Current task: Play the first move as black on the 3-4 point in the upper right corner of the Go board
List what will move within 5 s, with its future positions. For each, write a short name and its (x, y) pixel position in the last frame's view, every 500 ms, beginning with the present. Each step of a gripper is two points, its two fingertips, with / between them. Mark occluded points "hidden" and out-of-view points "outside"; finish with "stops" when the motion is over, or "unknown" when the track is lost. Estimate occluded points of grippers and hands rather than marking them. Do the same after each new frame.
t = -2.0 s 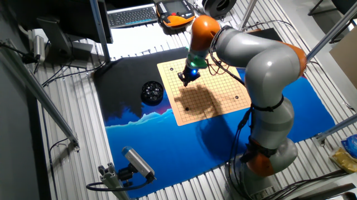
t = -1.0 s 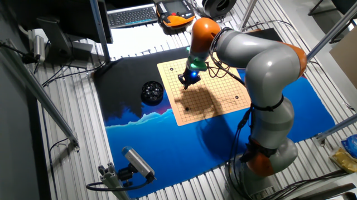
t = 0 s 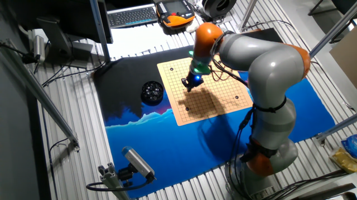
black Go stone: (189, 91) (189, 94) (189, 97) (189, 97) (189, 97) (188, 100) (186, 105) (185, 109) (184, 110) stops
gripper: (188, 90)/(188, 90) (189, 94)/(189, 94) (188, 96)/(189, 96) (188, 96)/(188, 96) (188, 96)/(188, 96) (187, 100)/(188, 100) (185, 105)/(186, 105) (184, 108)/(184, 108) (183, 109)/(184, 109) stops

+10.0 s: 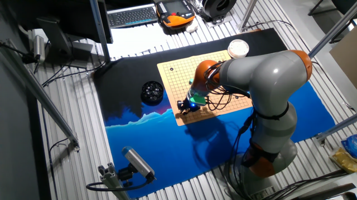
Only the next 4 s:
gripper: (181, 111)/(185, 112) (181, 111)/(185, 112) (181, 111)/(185, 112) (181, 111)/(185, 112) (181, 111)/(185, 112) (181, 111)/(185, 111) (181, 111)/(186, 111) (182, 108)/(187, 109) (187, 104)/(187, 104)

